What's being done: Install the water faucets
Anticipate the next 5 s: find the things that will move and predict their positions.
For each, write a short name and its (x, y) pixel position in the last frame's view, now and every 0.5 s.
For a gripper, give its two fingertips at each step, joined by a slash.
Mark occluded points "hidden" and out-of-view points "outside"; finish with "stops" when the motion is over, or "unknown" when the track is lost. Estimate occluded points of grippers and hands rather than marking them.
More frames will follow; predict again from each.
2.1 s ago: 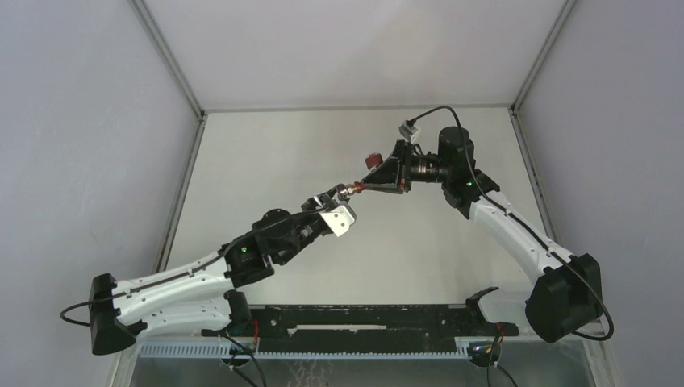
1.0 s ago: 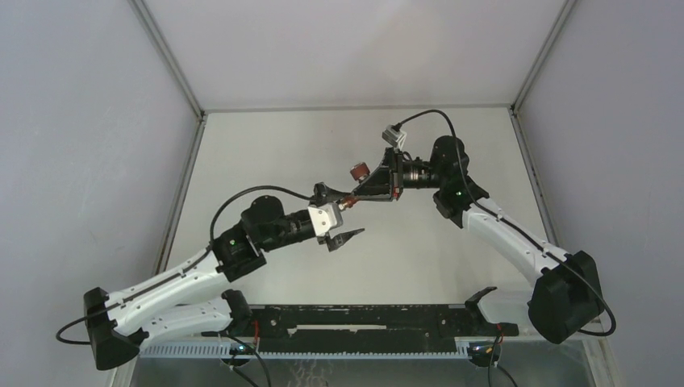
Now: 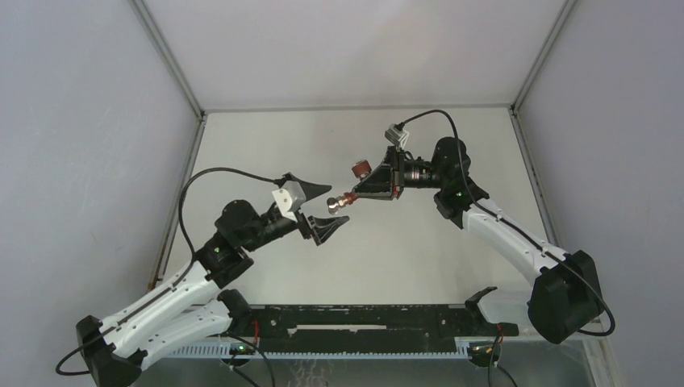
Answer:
reddish-brown faucet: (362, 185) (362, 184) (363, 184) (363, 188) (363, 191) (351, 189) (348, 184) (363, 201) (365, 207) (365, 197) (359, 194)
silver tee pipe fitting: (335, 204) (335, 202) (336, 201) (338, 205) (340, 208) (328, 202) (319, 193) (325, 201) (327, 205) (327, 198) (325, 197)
robot's left gripper: (333, 188)/(348, 215) (337, 194)/(342, 204) (341, 199)/(342, 202) (344, 202)/(346, 206) (343, 204)/(345, 208) (333, 200)/(335, 204) (322, 190)/(324, 193) (332, 200)/(333, 203) (333, 204)/(333, 207) (332, 195)/(333, 199) (329, 194)/(330, 198)
robot's right gripper: (352, 190)/(353, 192) (352, 190)/(353, 192) (352, 189)/(352, 192) (352, 190)/(354, 196) (353, 192)/(355, 199) (355, 182)/(360, 200) (383, 205)/(388, 197) (380, 215)/(388, 191) (362, 223)/(363, 205) (365, 198)/(365, 197) (363, 191)/(363, 201)

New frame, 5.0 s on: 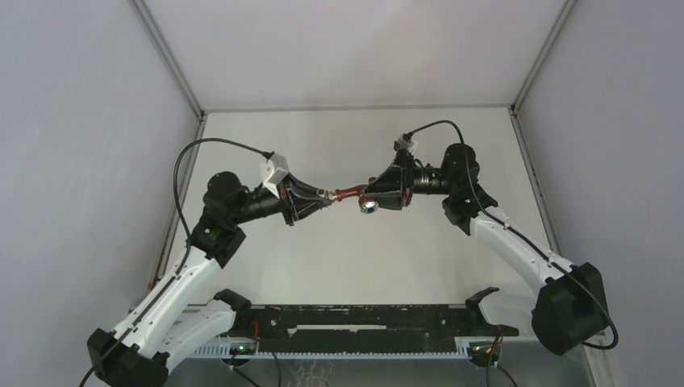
reddish-brown faucet: (359, 195) (356, 191) (355, 198) (359, 210) (362, 213) (364, 213) (365, 214) (366, 218) (369, 199) (367, 203) (366, 197)
silver tee pipe fitting: (325, 197) (323, 196) (324, 204) (326, 212) (328, 213) (329, 210) (329, 210) (329, 211) (332, 199) stops
robot's left gripper: (329, 194)/(330, 198) (327, 193)/(329, 197) (329, 203)/(330, 207) (332, 211)/(332, 214) (334, 209)/(335, 213) (337, 208)/(336, 211) (336, 208)/(336, 211) (336, 210)/(336, 213) (336, 196)/(337, 200) stops
robot's right gripper: (363, 191)/(363, 200) (360, 199)/(360, 209) (361, 187)/(359, 195) (352, 176)/(355, 184) (378, 180)/(383, 178) (389, 208)/(396, 186) (368, 234)/(371, 205) (367, 219)/(367, 216) (372, 192)/(371, 193) (371, 192)/(370, 204) (365, 206)/(366, 217)

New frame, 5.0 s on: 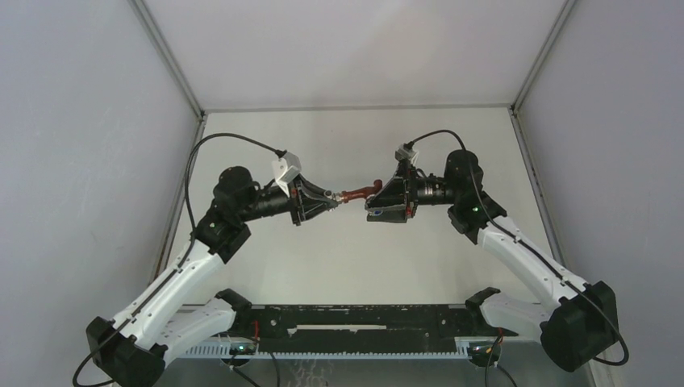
reddish-brown faucet: (366, 197) (364, 206) (364, 213) (366, 211) (365, 208) (363, 207) (363, 208) (364, 213) (366, 215) (364, 196) (363, 191)
silver tee pipe fitting: (332, 199) (332, 211) (332, 218) (332, 217) (331, 215) (328, 212) (328, 210) (328, 212) (328, 213) (329, 203) (329, 201)
robot's left gripper: (336, 198)/(337, 201) (338, 212)/(339, 216) (337, 219)/(338, 222) (337, 216)/(338, 220) (336, 216)/(337, 220) (332, 219)/(333, 223) (337, 210)/(337, 212) (337, 212)/(337, 214) (334, 212)/(334, 214) (332, 203)/(333, 206) (333, 200)/(334, 204)
robot's right gripper: (365, 206)/(366, 217) (367, 194)/(365, 201) (377, 194)/(385, 188) (367, 219)/(377, 204) (368, 211)/(368, 212) (384, 202)/(392, 198) (381, 240)/(393, 204) (363, 228)/(371, 204) (366, 223)/(370, 211) (370, 204)/(370, 206) (369, 210)/(369, 214)

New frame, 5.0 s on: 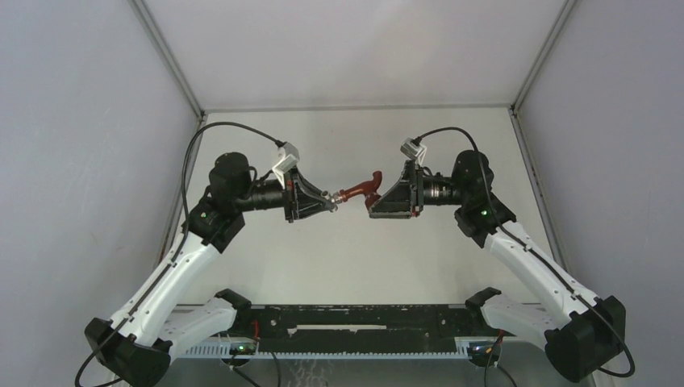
robot's left gripper: (333, 200)/(334, 204) (333, 206)/(334, 209) (333, 207)/(333, 211) (338, 204)/(340, 213) (331, 192)/(334, 207) (335, 193)/(337, 205) (334, 194)/(337, 204) (332, 191)/(334, 202) (334, 191)/(335, 195) (334, 189)/(335, 194) (332, 185)/(333, 188)
robot's right gripper: (369, 210)/(369, 214) (362, 203)/(364, 208) (361, 203)/(361, 204) (358, 199)/(358, 201) (361, 195)/(360, 197) (361, 195)/(361, 197) (360, 195)/(360, 197) (360, 194)/(359, 197) (360, 193)/(359, 196) (360, 193)/(359, 196) (362, 201)/(362, 209)

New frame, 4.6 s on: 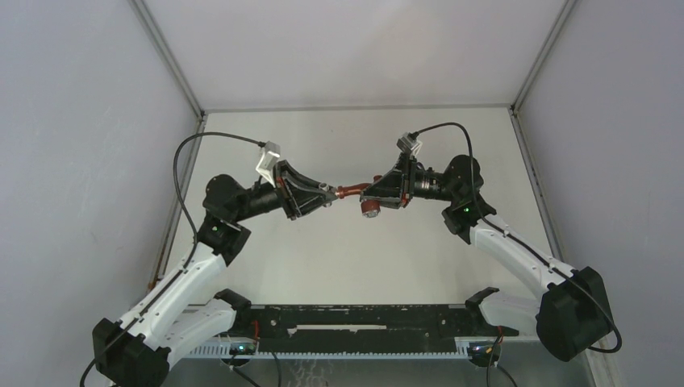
reddish-brown faucet: (362, 196) (360, 186) (358, 195) (359, 215) (358, 207) (357, 197) (357, 196) (356, 193) (351, 187) (345, 186) (345, 193)
silver tee pipe fitting: (328, 195) (326, 189) (328, 195) (332, 204) (330, 198) (327, 189) (325, 188) (323, 186) (319, 182) stops
robot's left gripper: (334, 189)/(335, 193) (331, 184)/(333, 188) (333, 192)/(335, 196) (334, 204)/(335, 208) (333, 203)/(335, 207) (329, 189)/(331, 192) (329, 188)/(330, 191) (329, 189)/(330, 192) (321, 181)/(323, 181) (318, 174)/(319, 171) (320, 183)/(322, 180)
robot's right gripper: (360, 193)/(359, 198) (362, 204)/(362, 211) (365, 198)/(363, 202) (352, 188)/(356, 193) (370, 186)/(378, 184) (366, 211)/(371, 203) (354, 202)/(354, 201) (357, 199)/(353, 207) (381, 196)/(392, 200) (392, 204)/(416, 184) (359, 220)/(379, 190)

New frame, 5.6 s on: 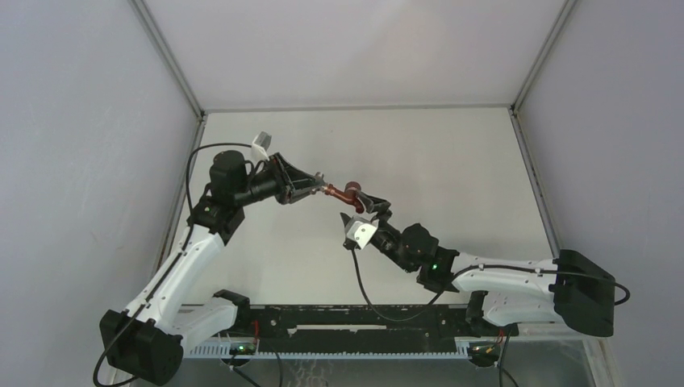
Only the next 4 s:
reddish-brown faucet: (346, 196) (343, 198) (342, 201) (340, 202) stops
robot's right gripper: (341, 212)/(355, 191) (345, 200)/(350, 193) (349, 198)/(351, 197) (349, 196)/(352, 211) (357, 220)/(377, 203) (351, 238)/(361, 211) (342, 222)/(344, 206) (338, 210)/(341, 200) (336, 209)/(339, 200)

